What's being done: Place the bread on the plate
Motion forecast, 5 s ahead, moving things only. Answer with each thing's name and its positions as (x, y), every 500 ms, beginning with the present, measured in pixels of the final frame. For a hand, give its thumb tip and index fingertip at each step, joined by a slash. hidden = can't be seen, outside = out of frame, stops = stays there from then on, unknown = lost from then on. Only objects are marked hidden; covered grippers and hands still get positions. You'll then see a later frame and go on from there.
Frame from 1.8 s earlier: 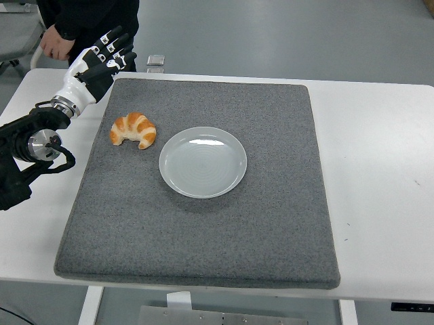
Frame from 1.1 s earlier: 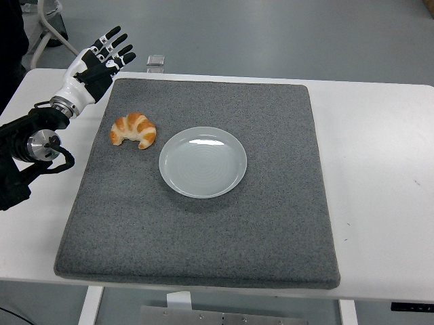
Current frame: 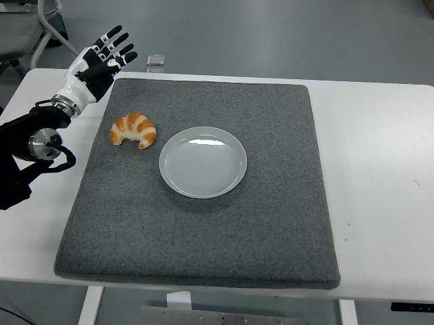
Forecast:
croissant: (134, 129) (134, 129) (134, 129) (134, 129) (134, 129) (134, 129) (133, 127) (132, 122) (129, 117) (114, 95) (103, 46)
white and black robot hand: (136, 53)/(121, 26) (156, 99)/(154, 48) (131, 126)/(142, 70) (128, 138)/(139, 85) (133, 144)/(141, 95) (138, 145)/(144, 97) (137, 141)/(143, 103) (133, 134)/(141, 107) (130, 128)/(138, 101) (116, 108)/(123, 79) (105, 59)/(114, 31)

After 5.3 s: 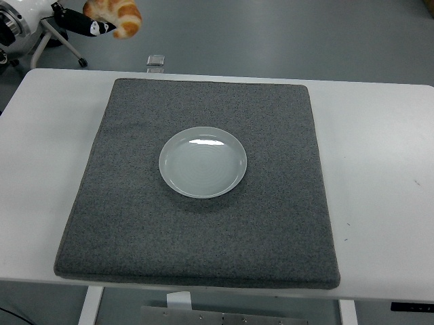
croissant: (114, 13) (184, 60) (209, 119) (209, 142) (203, 153) (199, 155) (199, 155) (201, 151) (203, 150) (194, 155) (193, 155)
white and black robot hand: (116, 27)/(129, 0) (182, 73)/(202, 41) (205, 128)/(228, 103) (205, 150)/(227, 126) (199, 161)/(220, 137) (195, 163)/(216, 140) (195, 167)/(216, 139) (196, 164)/(218, 126) (198, 153)/(219, 104) (198, 74)/(203, 20) (141, 0)/(130, 0)

